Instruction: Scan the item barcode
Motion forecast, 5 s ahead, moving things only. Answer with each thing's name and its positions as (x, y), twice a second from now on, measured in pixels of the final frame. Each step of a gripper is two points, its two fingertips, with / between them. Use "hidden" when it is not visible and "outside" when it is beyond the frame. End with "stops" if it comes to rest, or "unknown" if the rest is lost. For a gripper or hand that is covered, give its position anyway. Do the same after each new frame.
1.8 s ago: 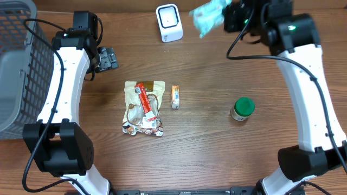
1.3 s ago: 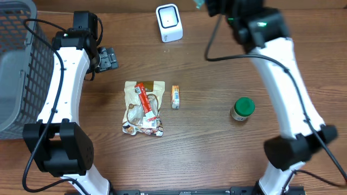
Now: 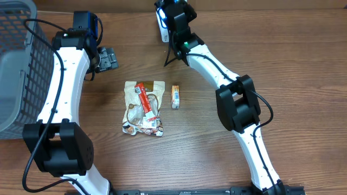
teal wipes packet: hidden (169, 9) (166, 12) (161, 12) (189, 28) (241, 56) (270, 78) (267, 84) stops
robot's right gripper: (181, 3)/(181, 3) (173, 12)/(173, 11) (166, 19)/(166, 19) (162, 21)/(162, 21) outside (268, 46)/(268, 46) (281, 76)/(282, 79) (270, 76)/(285, 95) (265, 85)/(288, 102) (234, 92)/(260, 101) (233, 105)/(260, 111)

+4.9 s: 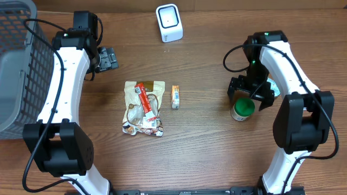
jar with green lid: (243, 109) (243, 109) (233, 106) (218, 104) (205, 102) stops
robot's right gripper: (233, 103)/(260, 110) (235, 107)/(256, 112) (223, 101)/(243, 107) (208, 101)/(227, 105) (195, 99)/(212, 101) (197, 97)/(214, 98) (197, 97)/(216, 97) stops

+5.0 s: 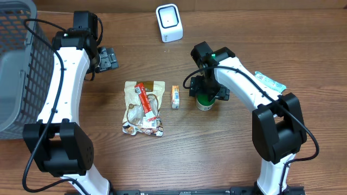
jar with green lid: (205, 100) (205, 100) (205, 100) (206, 100) (207, 100) (208, 100) (208, 100) (208, 100) (208, 99) (206, 86) (204, 58)
robot's right gripper: (196, 96)/(218, 98) (195, 101)/(217, 103) (196, 100)/(218, 102) (196, 100)/(220, 101) (199, 100)/(217, 101) (200, 100)/(216, 101) (200, 100)/(216, 101) (200, 100)/(216, 101) (200, 99)/(216, 100) (197, 85)/(214, 86) (193, 54)/(212, 56)

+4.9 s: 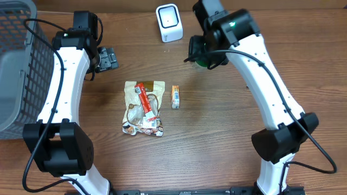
jar with green lid: (204, 58) hidden hidden hidden hidden hidden hidden hidden (169, 6) hidden hidden
robot's right gripper: (193, 57)/(212, 59) (183, 34)/(201, 36) (165, 17)/(181, 20) (160, 9)/(175, 11) (160, 1)/(174, 3) outside/(177, 1) outside/(177, 1) outside (162, 4)/(176, 6) (203, 13)/(222, 18) (236, 67)/(253, 72)

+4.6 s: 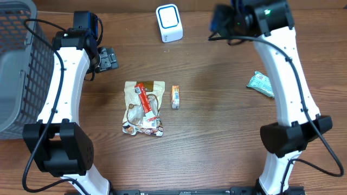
jar with green lid: hidden (240, 89) (243, 89) (248, 89) (253, 89) stops
robot's right gripper: (216, 27)/(235, 31) (234, 75)/(251, 79) (236, 91)/(251, 94) (241, 87)/(257, 91) (243, 89)/(268, 95) (235, 70)/(260, 76) (179, 79)/(203, 79) (145, 100)/(168, 94) (168, 90)/(180, 87) (188, 92)/(188, 92) (180, 95)/(180, 95)

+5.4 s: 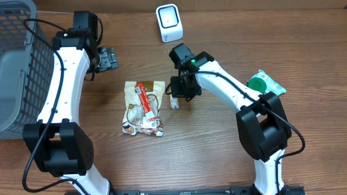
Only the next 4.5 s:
small orange and white pack: (174, 97) (168, 99) (169, 99) (169, 99) (168, 99) (168, 98) (168, 99) (176, 99) (185, 98) (193, 97)
robot's right gripper: (179, 96)/(179, 96) (174, 98)/(176, 97) (170, 97)/(178, 97) (171, 98)/(178, 99) (171, 99)/(176, 101) (169, 97)/(176, 99) (170, 99)/(173, 100) (186, 99)/(187, 100) (194, 97)/(204, 99) (198, 98)/(199, 98)

